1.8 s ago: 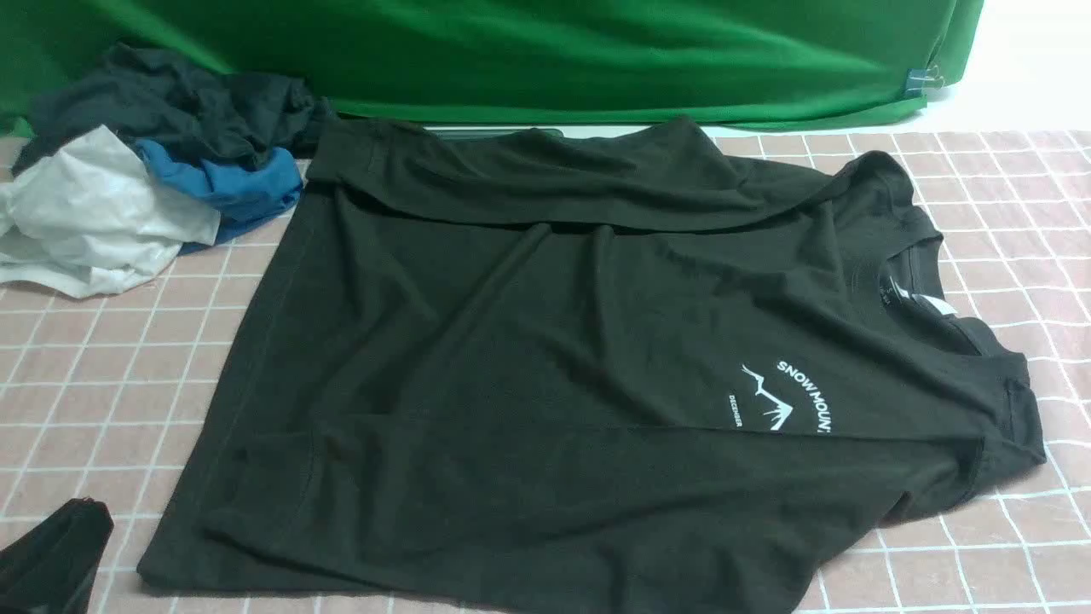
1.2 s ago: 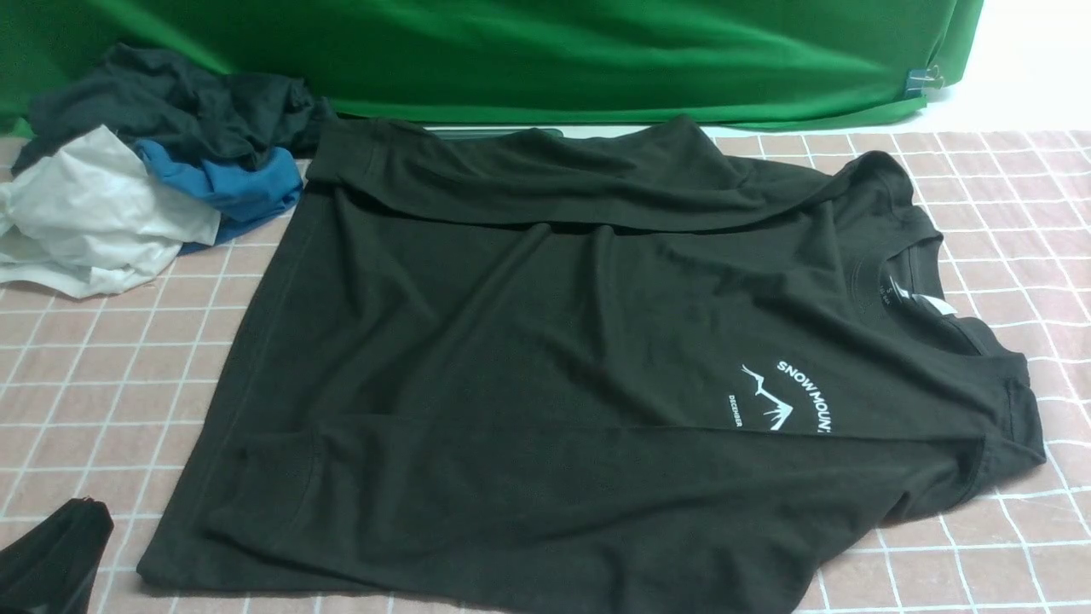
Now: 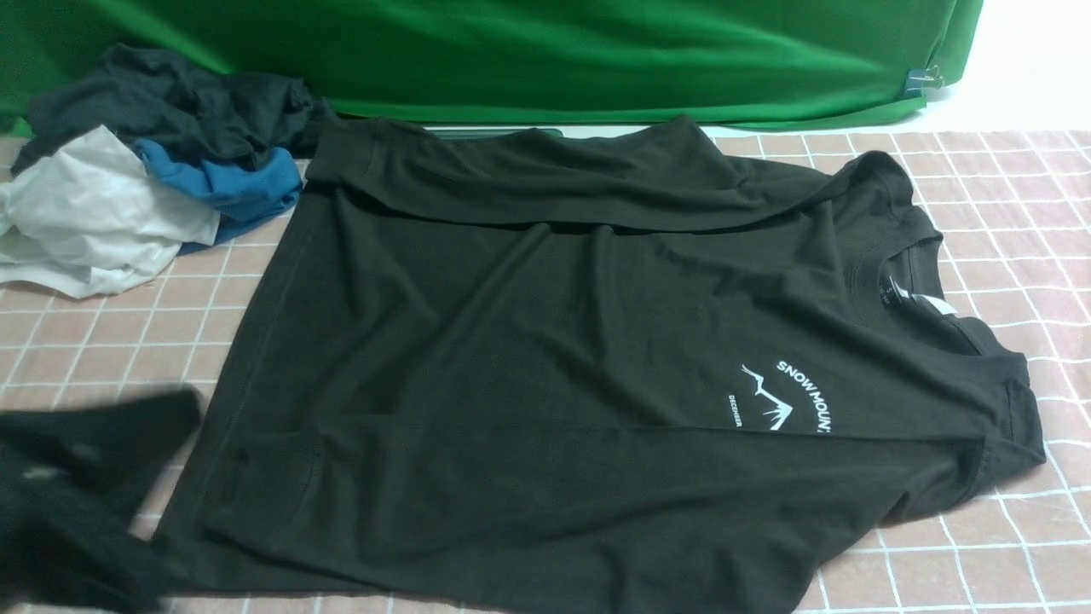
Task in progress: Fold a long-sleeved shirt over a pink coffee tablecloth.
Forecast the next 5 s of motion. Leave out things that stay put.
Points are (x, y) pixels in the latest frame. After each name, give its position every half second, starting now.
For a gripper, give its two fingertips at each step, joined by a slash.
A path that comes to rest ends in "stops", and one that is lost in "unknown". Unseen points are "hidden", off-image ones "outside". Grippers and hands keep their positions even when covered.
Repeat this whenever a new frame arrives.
robot's left gripper: (179, 406)/(183, 407) (338, 468)/(340, 470) (282, 435)/(284, 436) (285, 443)/(286, 445) (322, 406)/(324, 445) (328, 433)/(327, 458) (316, 411)/(316, 418) (314, 395)/(315, 445) (319, 449)/(319, 455) (299, 340)/(301, 347) (302, 233)/(305, 240)
robot's right gripper: outside outside (1040, 578)/(1045, 569) outside outside outside/(1055, 610) outside/(1047, 599) outside/(1037, 583) outside/(1027, 565) (998, 612)/(1015, 552) (991, 599)/(1010, 542)

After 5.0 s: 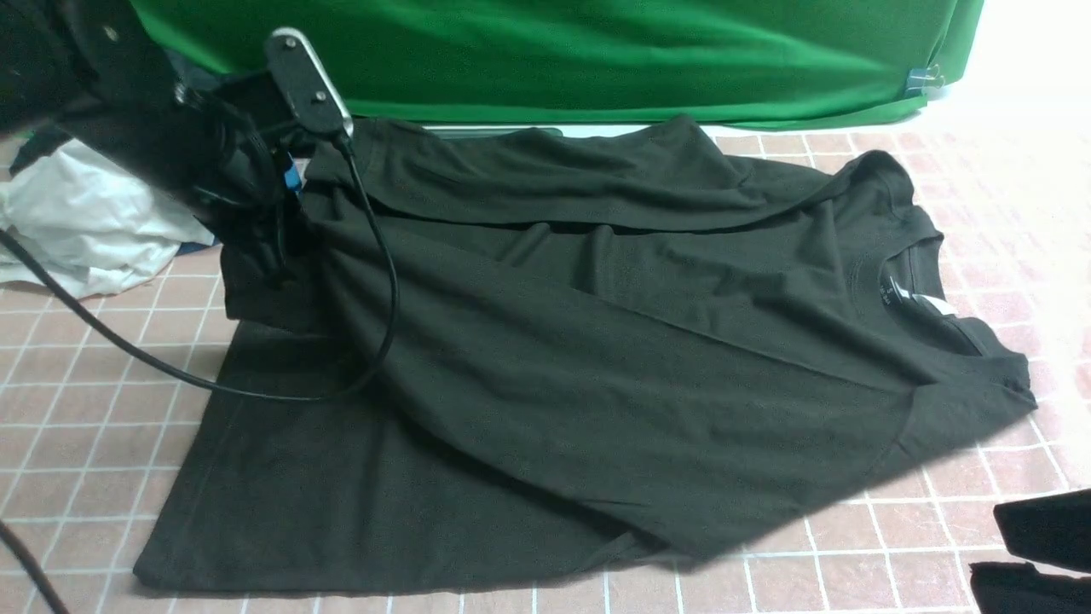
robot's left gripper: (302, 234)/(305, 241) (291, 217)/(311, 251) (291, 149)/(303, 176) (351, 168)/(356, 202) (375, 171)/(377, 207) (383, 175)/(384, 188) (349, 172)/(350, 174) (368, 221)/(369, 223) (353, 122)/(355, 126) (364, 169)/(363, 216) (360, 150)/(362, 181)
robot's right gripper: (991, 597)/(1010, 540) (985, 585)/(1005, 530) (1007, 407)/(1042, 370) (1008, 344)/(1045, 307) (1011, 350)/(1048, 320) (1012, 354)/(1048, 327) (1013, 373)/(1048, 349) stops

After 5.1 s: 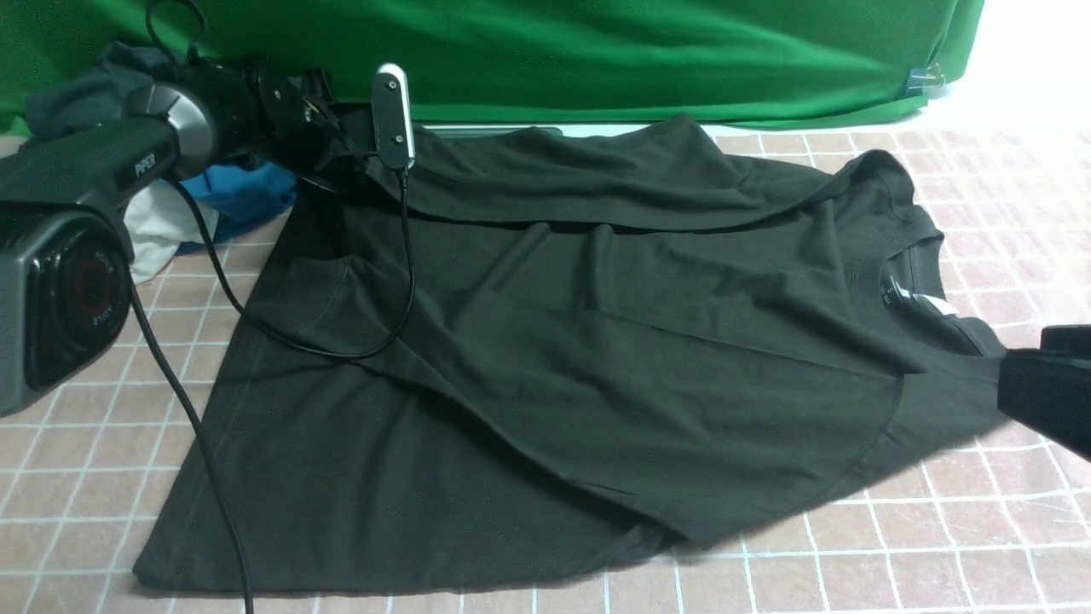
robot's left gripper: (360, 156)/(362, 185) (352, 178)/(353, 182) (306, 181)/(307, 185) (296, 323)/(296, 340) (269, 405)/(275, 466) (222, 546)/(208, 604) (221, 550)/(211, 604) (246, 510)/(243, 532) (250, 489)/(242, 548) (253, 518)/(247, 593) (218, 485)/(212, 557)
robot's right gripper: (1013, 379)/(1047, 354) (1013, 379)/(1047, 354) (1019, 395)/(1053, 371) (1020, 400)/(1055, 372) (1036, 433)/(1071, 404) (1037, 467)/(1070, 433) (1021, 486)/(1053, 452) (1016, 491)/(1047, 458) (1010, 480)/(1039, 444) stops

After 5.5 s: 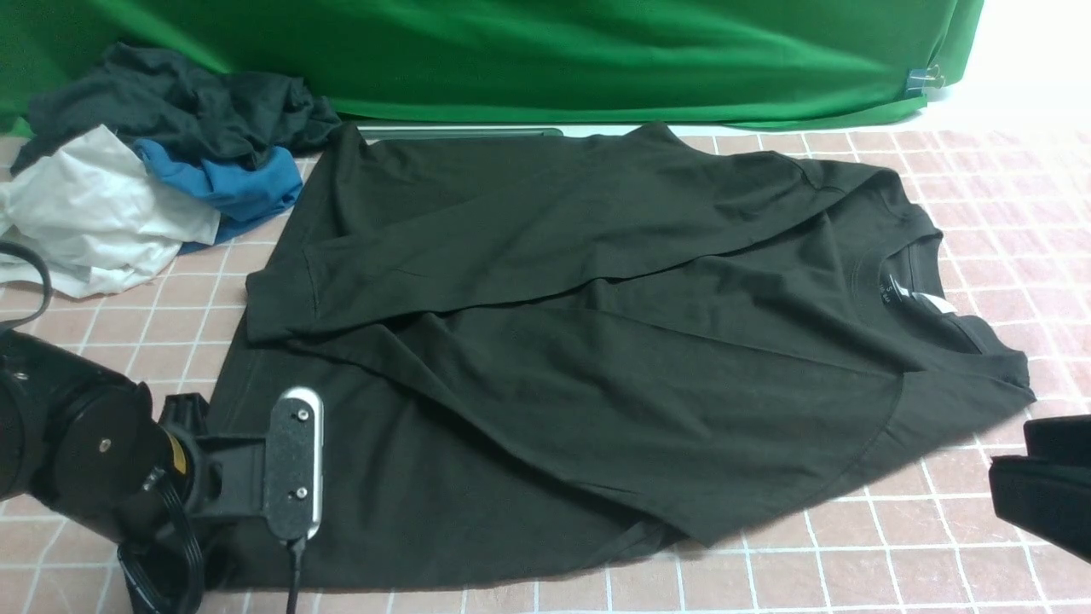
dark long-sleeved shirt: (561, 351) (561, 351) (561, 351) (561, 351) (561, 351) (561, 350) (564, 349) (567, 348) (568, 348) (577, 352) (627, 383)
robot's left gripper: (225, 520)/(220, 567) (224, 536)/(216, 583) (203, 533)/(202, 536) (180, 543)/(170, 585) (186, 540)/(171, 589) (187, 538)/(184, 549) (191, 508)/(190, 519) (211, 499)/(211, 509) (223, 483)/(223, 493) (220, 473)/(220, 484) (199, 405)/(201, 416)
robot's right gripper: (1006, 486)/(1035, 450) (1000, 472)/(1029, 436) (984, 474)/(1014, 439) (915, 482)/(945, 445) (904, 497)/(933, 460) (900, 493)/(929, 456) (868, 517)/(891, 479) (870, 488)/(886, 428) (857, 482)/(848, 419) (850, 456)/(847, 441) (925, 486)/(925, 481)

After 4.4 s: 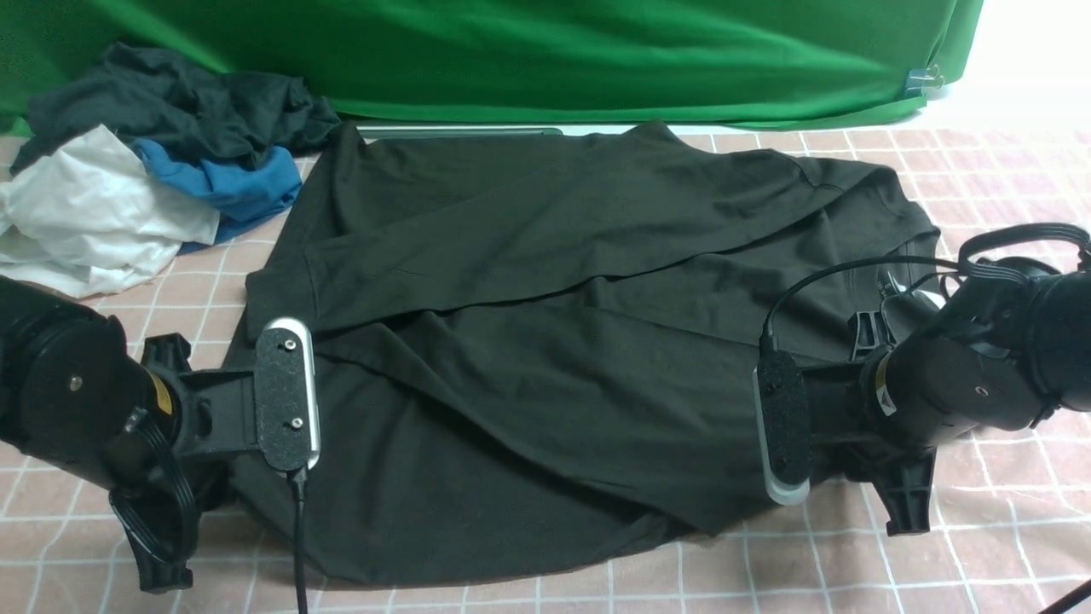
dark long-sleeved shirt: (568, 346) (617, 377) (658, 392) (667, 351) (677, 309) (683, 299) (689, 297) stops
robot's left gripper: (221, 483)/(221, 493) (208, 398)/(210, 409) (149, 451)/(153, 462) (271, 277)/(275, 285) (301, 179)/(306, 185) (343, 131)/(348, 138) (334, 122)/(379, 159) (354, 68)/(355, 69) (487, 225)/(489, 227) (411, 329)/(413, 331) (388, 309)/(390, 312)
robot's right gripper: (850, 464)/(843, 429) (904, 459)/(904, 453) (993, 583)/(995, 578) (936, 343)/(940, 339) (926, 253)/(930, 250) (892, 234)/(899, 229) (846, 172)/(879, 156) (725, 267)/(728, 266) (779, 151)/(787, 150) (1028, 216)/(1064, 214) (1027, 344)/outside

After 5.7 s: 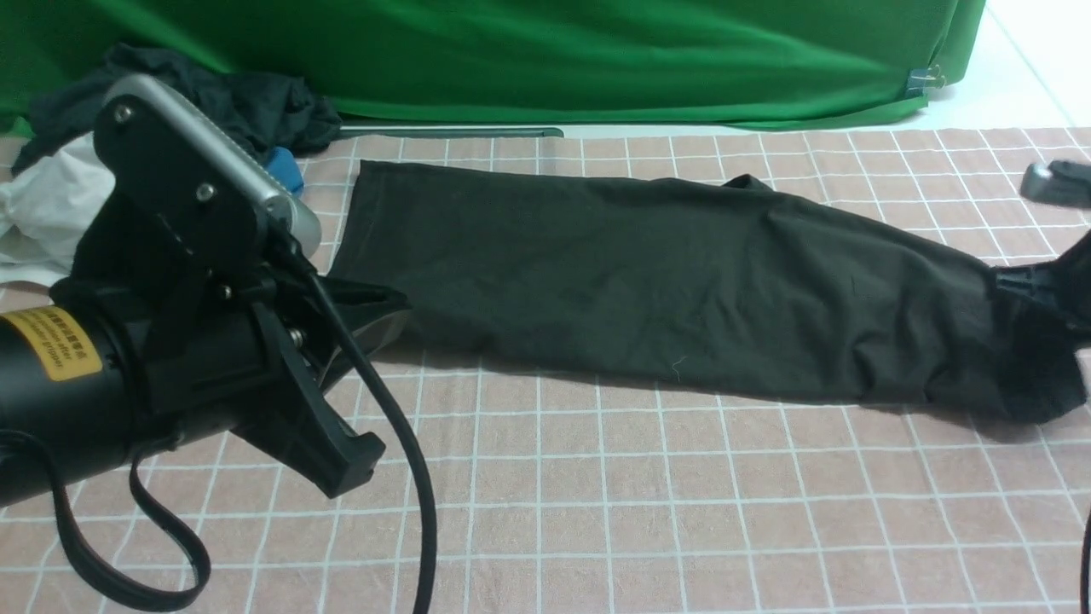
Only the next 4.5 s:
dark long-sleeved shirt: (696, 292) (725, 293) (696, 263) (591, 262) (565, 269) (554, 281) stops
robot's left gripper: (389, 310)/(391, 312) (389, 324)/(391, 326) (264, 252)/(267, 255) (162, 191)/(166, 194) (163, 197)/(167, 200) (166, 197)/(169, 200) (352, 210)/(354, 211) (386, 288)/(388, 288) (329, 302)/(332, 302) (226, 88)/(229, 90)
robot's right gripper: (1017, 346)/(1027, 347) outside (919, 78)/(929, 79) (567, 66)/(576, 68) (450, 138)/(462, 140) (440, 70)/(489, 81) (707, 216)/(709, 215) (671, 264)/(673, 264) (719, 294)/(722, 294) (712, 200)/(762, 208)

